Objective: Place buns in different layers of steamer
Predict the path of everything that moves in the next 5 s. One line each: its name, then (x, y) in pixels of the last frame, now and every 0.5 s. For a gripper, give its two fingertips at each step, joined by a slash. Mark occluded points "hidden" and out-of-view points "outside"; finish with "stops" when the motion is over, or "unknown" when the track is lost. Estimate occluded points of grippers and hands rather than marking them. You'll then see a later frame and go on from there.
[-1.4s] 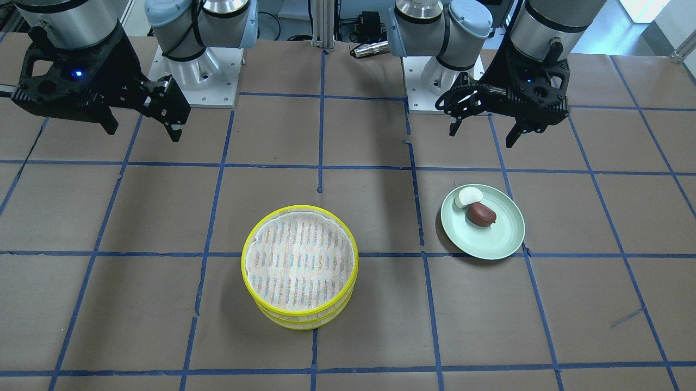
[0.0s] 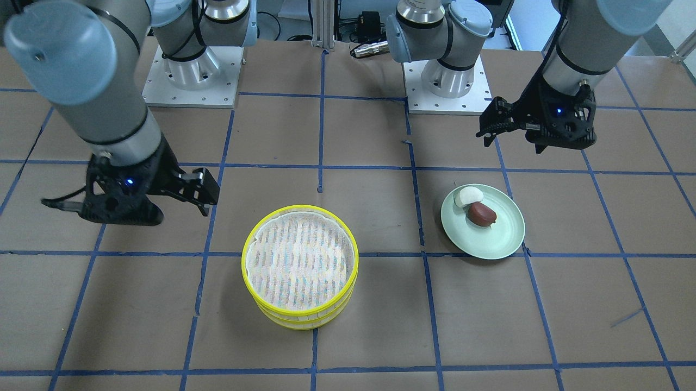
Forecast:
yellow-rimmed steamer layer: (300, 263) (299, 263) (297, 264) (295, 263) (293, 260) (221, 253) (138, 237) (121, 235) (132, 240) (150, 245) (216, 258)
white bun: (469, 197) (469, 197) (469, 197) (469, 197) (469, 197) (478, 202) (422, 213) (372, 222) (330, 230) (294, 237) hidden
brown bun: (481, 214) (481, 214) (481, 214) (481, 214) (481, 214) (484, 225) (482, 240) stops
robot's left gripper: (532, 150)/(486, 144) (514, 167)/(476, 164) (495, 185)/(463, 182) (487, 189)/(459, 187) (480, 190)/(460, 188) (477, 194)/(473, 194) (437, 202)/(433, 202) (327, 226)/(322, 226) (307, 237)/(286, 235) (424, 252)/(381, 246) (499, 230)/(460, 223)
robot's right gripper: (204, 209)/(149, 206) (251, 261)/(204, 257) (255, 267)/(214, 263) (241, 265)/(230, 264) (235, 256)/(231, 256) (168, 247)/(164, 247) (69, 238)/(63, 238) (37, 240)/(32, 241) (44, 240)/(39, 240) (100, 243)/(95, 243) (215, 251)/(210, 250)

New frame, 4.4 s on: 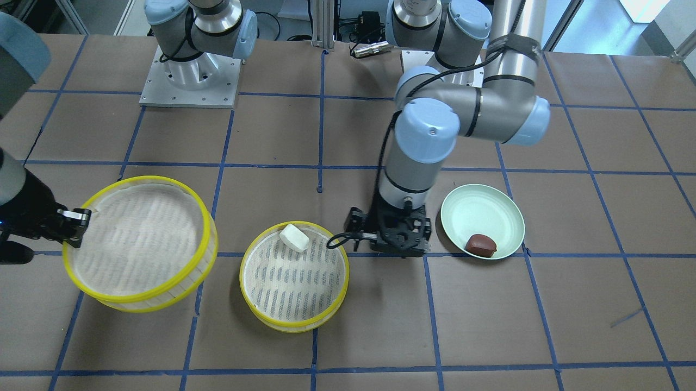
yellow-rimmed steamer layer: (140, 243) (206, 256) (273, 269) (291, 270) stops
brown bun: (481, 244) (481, 244) (481, 244) (483, 245) (486, 245) (481, 245) (431, 245) (382, 247) (334, 258) (322, 267) (324, 276)
robot's left gripper: (404, 253)/(361, 247) (495, 231)/(456, 224) (502, 235)/(466, 228) (501, 242)/(467, 236) (493, 247)/(485, 246) (489, 238)/(485, 238) (442, 239)/(437, 238) (383, 239)/(377, 238) (330, 246)/(325, 246) (339, 243)/(303, 242) (425, 237)/(377, 226)
robot's right gripper: (83, 242)/(78, 242) (206, 250)/(202, 249) (236, 261)/(232, 260) (238, 262)/(234, 261) (237, 259)/(233, 258) (238, 256)/(234, 255) (240, 254)/(235, 253) (241, 254)/(226, 251) (204, 215)/(151, 210) (180, 146)/(121, 141) (184, 138)/(127, 134)

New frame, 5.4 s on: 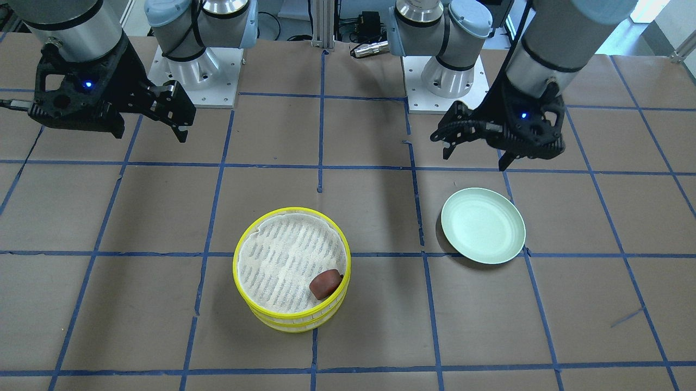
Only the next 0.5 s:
robot's left gripper: (494, 171)/(444, 160) (509, 128)/(457, 118)

